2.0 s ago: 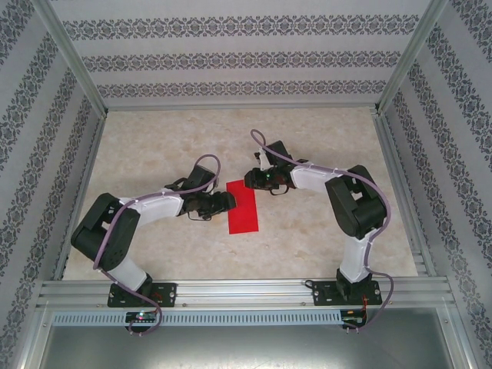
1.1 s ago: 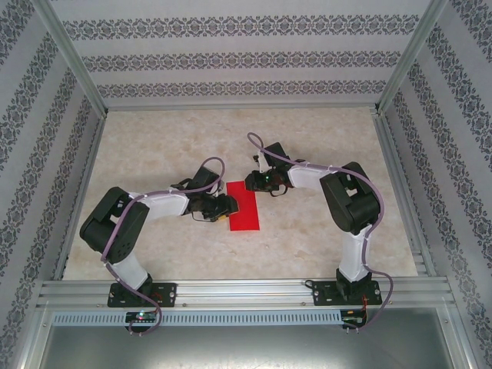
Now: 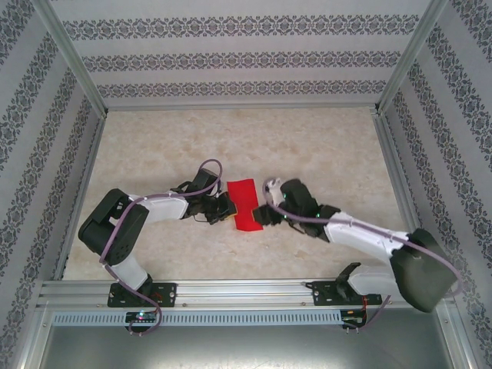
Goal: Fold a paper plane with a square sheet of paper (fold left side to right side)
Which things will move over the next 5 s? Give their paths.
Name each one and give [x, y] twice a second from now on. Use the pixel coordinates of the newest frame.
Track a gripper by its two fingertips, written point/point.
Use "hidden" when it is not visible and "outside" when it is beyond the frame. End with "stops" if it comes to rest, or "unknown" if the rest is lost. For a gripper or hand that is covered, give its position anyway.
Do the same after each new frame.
robot's left gripper: [236, 213]/[237, 213] [238, 214]/[238, 214] [238, 214]/[238, 214] [235, 215]/[239, 212] [227, 194]/[231, 192] [246, 193]/[247, 193] stops
robot's right gripper: [255, 210]/[267, 203] [244, 242]/[256, 226] [239, 235]/[245, 224] [240, 226]/[240, 226] [239, 225]/[239, 225] [238, 223]/[238, 223] [246, 216]/[246, 216] [254, 214]/[254, 214] stops

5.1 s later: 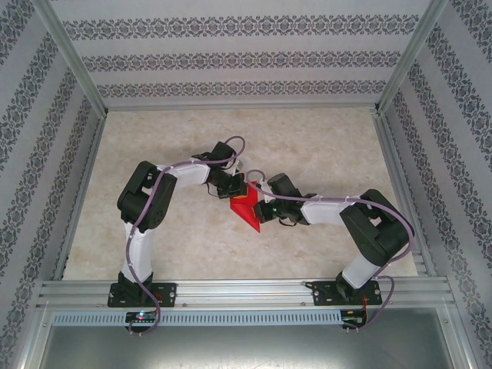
robot's left gripper: [246, 196]/[246, 196] [246, 196]/[246, 196] [243, 196]/[247, 195] [234, 185]/[235, 184] [251, 210]/[252, 209] [247, 216]/[248, 216] stops
robot's right gripper: [256, 210]/[256, 210] [256, 210]/[256, 210] [256, 211]/[256, 211] [256, 211]/[256, 211] [256, 211]/[256, 211] [256, 211]/[256, 211] [255, 211]/[256, 211] [253, 210]/[253, 210] [247, 227]/[247, 227] [251, 226]/[251, 226] [252, 229]/[252, 229]

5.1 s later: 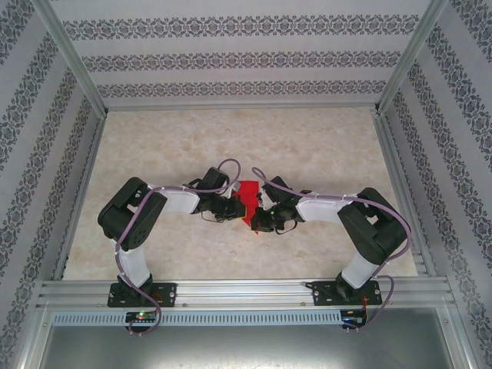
robot's left gripper: [246, 216]/[246, 216] [246, 216]/[247, 216] [246, 216]/[247, 216] [246, 215]/[247, 215] [247, 215]/[247, 215] [248, 220]/[249, 219] [247, 218]/[248, 218] [233, 204]/[234, 204] [219, 192]/[225, 190] [222, 208]/[231, 204] [230, 214]/[239, 209]
robot's right gripper: [253, 229]/[253, 229] [260, 235]/[260, 235] [256, 228]/[256, 228] [256, 228]/[256, 228] [256, 229]/[256, 229] [256, 229]/[256, 229] [256, 229]/[256, 229] [257, 229]/[257, 229] [259, 226]/[265, 227] [257, 208]/[268, 207] [260, 208]/[260, 208]

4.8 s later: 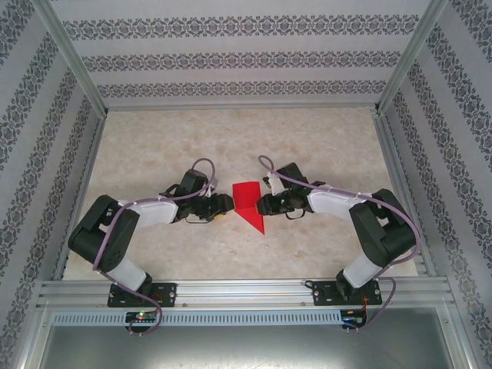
robot's left gripper: [226, 212]/[235, 207] [234, 212]/[243, 207] [235, 212]/[244, 206] [241, 205]/[248, 202] [245, 202]/[249, 200] [246, 199]/[250, 197] [246, 200]/[251, 197] [240, 199]/[249, 194] [223, 196]/[233, 190] [235, 207]/[243, 202] [243, 203]/[251, 199]
robot's right gripper: [258, 209]/[263, 208] [261, 208]/[261, 208] [263, 207]/[263, 207] [263, 205]/[270, 204] [253, 222]/[263, 216] [253, 224]/[263, 218] [254, 222]/[259, 219] stops

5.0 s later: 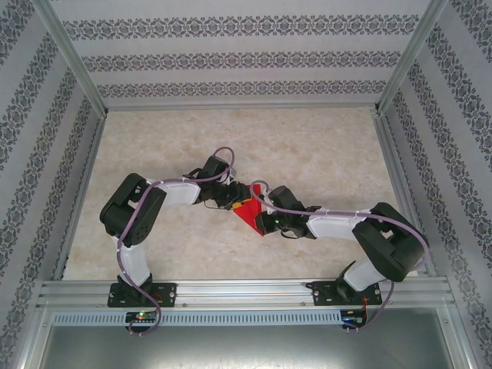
robot's left gripper: [244, 203]/[251, 199] [244, 204]/[252, 199] [244, 204]/[251, 199] [244, 204]/[251, 199] [244, 204]/[251, 199] [244, 204]/[251, 199] [243, 204]/[251, 199] [253, 190]/[255, 189] [253, 197]/[255, 196] stops
robot's right gripper: [257, 222]/[257, 222] [254, 222]/[258, 221] [257, 210]/[265, 210] [255, 201]/[259, 203] [258, 204]/[258, 204] [260, 205]/[260, 205] [260, 206]/[260, 206] [260, 206]/[260, 206] [260, 206]/[260, 206] [259, 206]/[262, 206] [255, 206]/[258, 206]

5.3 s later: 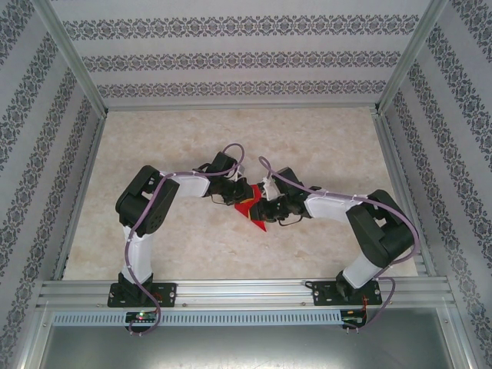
robot's left gripper: [252, 199]/[254, 198] [252, 199]/[254, 198] [252, 199]/[254, 198] [252, 199]/[254, 199] [252, 200]/[254, 199] [252, 200]/[254, 199] [252, 200]/[254, 199] [250, 198]/[254, 196] [260, 208]/[261, 208] [258, 212]/[259, 212] [257, 210]/[257, 210]
robot's right gripper: [249, 217]/[252, 218] [252, 224]/[254, 225] [250, 227]/[253, 227] [252, 228]/[254, 229] [253, 232]/[255, 233] [259, 229]/[259, 229] [259, 222]/[259, 222] [261, 224]/[261, 224] stops

